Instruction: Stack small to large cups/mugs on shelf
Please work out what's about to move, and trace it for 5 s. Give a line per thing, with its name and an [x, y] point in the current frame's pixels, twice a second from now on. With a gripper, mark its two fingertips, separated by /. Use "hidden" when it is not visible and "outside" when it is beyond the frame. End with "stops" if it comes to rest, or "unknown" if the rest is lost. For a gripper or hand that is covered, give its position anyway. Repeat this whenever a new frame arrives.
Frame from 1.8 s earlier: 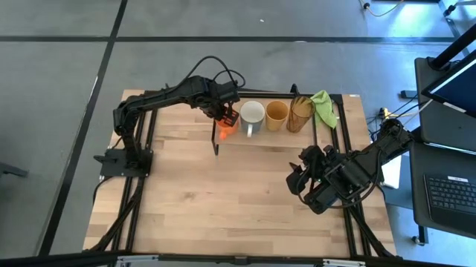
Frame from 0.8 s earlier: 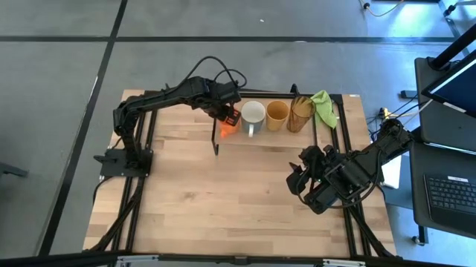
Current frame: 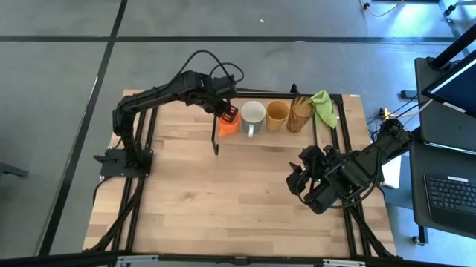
robot's left gripper: [217, 108]/[221, 110] [216, 113]/[220, 115] [219, 115]/[221, 116] [222, 116]/[223, 116] [220, 117]/[220, 117] [218, 112]/[218, 112] [215, 116]/[215, 116] [218, 115]/[220, 115] [221, 108]/[224, 108] [212, 107]/[216, 107] [213, 112]/[216, 113]

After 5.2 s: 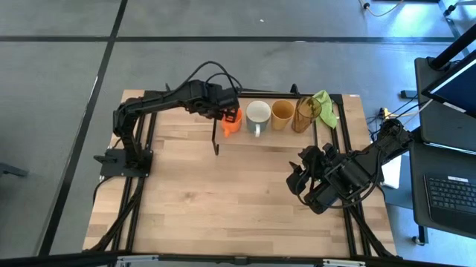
robot's left gripper: [214, 112]/[217, 112] [215, 115]/[219, 116] [214, 108]/[217, 109] [235, 125]/[235, 129] [229, 168]/[227, 172] [203, 161]/[200, 163] [196, 171]/[193, 173] [193, 170]/[190, 173] [203, 172]/[202, 175] [199, 180]/[198, 183] [193, 179]/[192, 182]
robot's right gripper: [290, 163]/[299, 155] [290, 161]/[298, 153] [289, 161]/[298, 154] [290, 164]/[291, 148] [298, 159]/[299, 143] [341, 142]/[331, 133] [354, 178]/[341, 165] [369, 179]/[357, 167] [340, 190]/[331, 180] [331, 204]/[322, 194] [325, 205]/[317, 196]

